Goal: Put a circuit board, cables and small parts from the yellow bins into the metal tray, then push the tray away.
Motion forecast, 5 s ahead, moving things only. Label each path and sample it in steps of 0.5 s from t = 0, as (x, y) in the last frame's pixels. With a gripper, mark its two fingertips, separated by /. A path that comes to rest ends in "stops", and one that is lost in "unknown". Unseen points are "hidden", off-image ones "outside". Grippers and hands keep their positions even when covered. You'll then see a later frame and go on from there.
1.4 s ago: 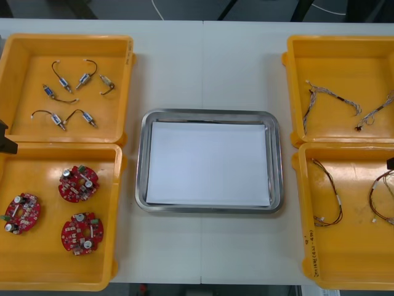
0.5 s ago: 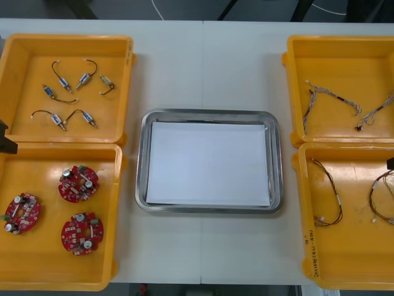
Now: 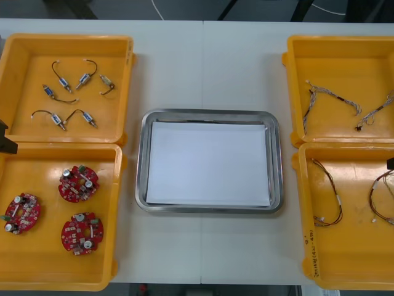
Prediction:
left gripper: (17, 149)/(7, 128) (17, 149)/(7, 128) (17, 149)/(7, 128) (17, 149)/(7, 128) (17, 149)/(7, 128) (17, 153)/(8, 132) (15, 158)/(6, 138) (13, 165)/(4, 148) (11, 173)/(1, 159) (11, 183)/(5, 171) (13, 195)/(17, 184)

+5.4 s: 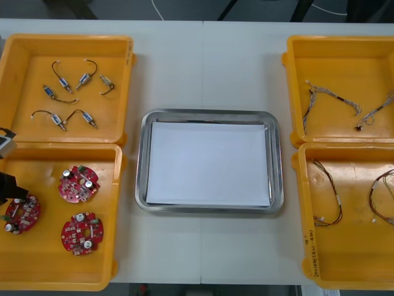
red circuit board: (22, 213) (22, 213) (22, 213) (23, 213) (14, 209) (3, 204) (5, 195) (33, 182) (85, 175) (134, 175) (157, 180)
multicolored cable harness: (392, 194) (392, 194) (392, 194) (392, 194) (392, 194) (392, 194) (392, 192) hidden hidden (387, 148) (378, 143)
left gripper: (17, 203)/(27, 192) (18, 206)/(28, 196) (19, 207)/(29, 199) (22, 205)/(29, 200) (15, 199)/(22, 194) (4, 192)/(8, 188) (5, 182)/(11, 178) (32, 170)/(39, 165) (84, 162)/(92, 158) (134, 163)/(141, 159) (156, 169)/(163, 165)

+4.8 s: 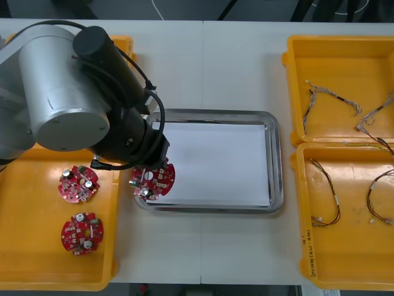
red circuit board: (153, 179) (162, 181) (171, 182) (174, 183) (175, 182) stops
multicolored cable harness: (380, 144) (375, 140) (369, 135) (371, 132) (370, 132) (368, 131) (345, 128) (298, 132) (250, 147) (242, 165) (235, 172)
left gripper: (152, 168)/(159, 164) (161, 171)/(168, 166) (169, 173)/(177, 169) (172, 173)/(179, 169) (171, 174)/(181, 168) (163, 166)/(179, 155) (138, 143)/(158, 131) (103, 120)/(127, 108) (75, 104)/(100, 92) (52, 103)/(77, 90) (43, 106)/(67, 93)
right gripper: outside outside (388, 151)/(384, 155) (391, 147)/(387, 151) (392, 147)/(388, 150) (389, 145)/(385, 149) (367, 139)/(363, 143) (319, 138)/(315, 143) (266, 152)/(262, 157) (251, 168)/(248, 173) (243, 177)/(241, 182)

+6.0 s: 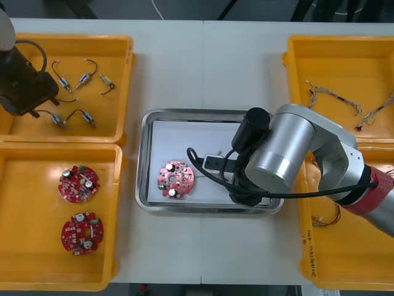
small solenoid with black wire: (53, 119) (54, 119) (55, 118) (55, 113) (53, 101) (74, 99) (100, 99) (127, 104) (151, 124) (161, 135) (165, 137)
left gripper: (38, 117)/(58, 104) (45, 119)/(61, 109) (53, 121)/(63, 115) (56, 118)/(63, 113) (53, 107)/(62, 101) (73, 104)/(82, 99) (99, 104)/(108, 100) (126, 108)/(135, 105) (149, 127)/(158, 125) (159, 137)/(168, 136) (161, 140)/(174, 138)
right gripper: (240, 183)/(238, 189) (249, 158)/(246, 164) (258, 132)/(254, 139) (286, 104)/(287, 111) (342, 71)/(359, 77) outside outside outside outside (390, 91)/(393, 105) (386, 92)/(393, 107)

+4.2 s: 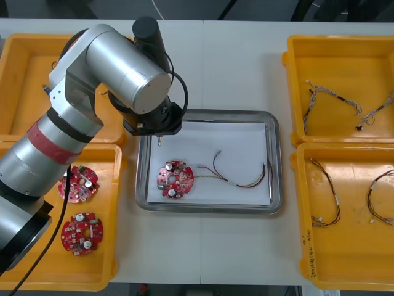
small solenoid with black wire: (157, 132) (163, 137) (166, 137) stops
twisted gray cable harness: (380, 109) (380, 109) (380, 109) (380, 109) (380, 109) (380, 109) (380, 109) (382, 106) (388, 92) (391, 76) (378, 63)
left gripper: (155, 134)/(164, 133) (161, 139)/(171, 138) (160, 140)/(177, 138) (149, 136)/(173, 131) (122, 118)/(148, 110) (79, 98)/(103, 87) (40, 86)/(63, 72) (30, 89)/(53, 77) (31, 90)/(52, 77) (34, 95)/(53, 82) (36, 101)/(54, 88)
right gripper: outside (390, 91)/(393, 105) (383, 93)/(393, 108) (375, 96)/(389, 112) (366, 102)/(381, 118) (366, 107)/(379, 122) (367, 111)/(377, 121) (374, 107)/(379, 111) (385, 85)/(388, 90) (390, 64)/(393, 68) (378, 61)/(384, 63)

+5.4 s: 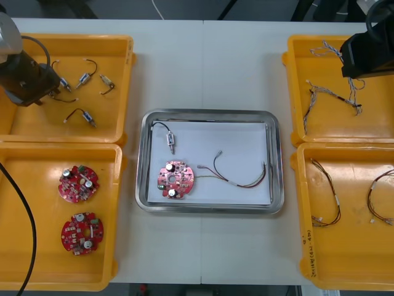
twisted gray cable harness: (344, 72) (303, 95) (267, 119) (253, 129) (245, 136) (238, 143) stops
small solenoid with black wire: (54, 95) (53, 96) (52, 95) (55, 89) (58, 82) (67, 76) (98, 81) (113, 87) (128, 93) (157, 109) (190, 131)
left gripper: (41, 104)/(58, 92) (46, 102)/(55, 95) (46, 101)/(55, 95) (48, 94)/(57, 88) (51, 86)/(60, 80) (60, 78)/(70, 74) (91, 82)/(101, 79) (107, 88)/(117, 84) (122, 94)/(131, 91) (150, 108)/(159, 105) (183, 128)/(192, 125)
right gripper: (344, 71)/(350, 73) (304, 90)/(304, 95) (270, 114)/(268, 119) (257, 126)/(255, 132) (250, 135)/(248, 141) (244, 142)/(242, 151) (251, 141)/(246, 156) (255, 127)/(251, 144) (288, 122)/(300, 138) outside outside

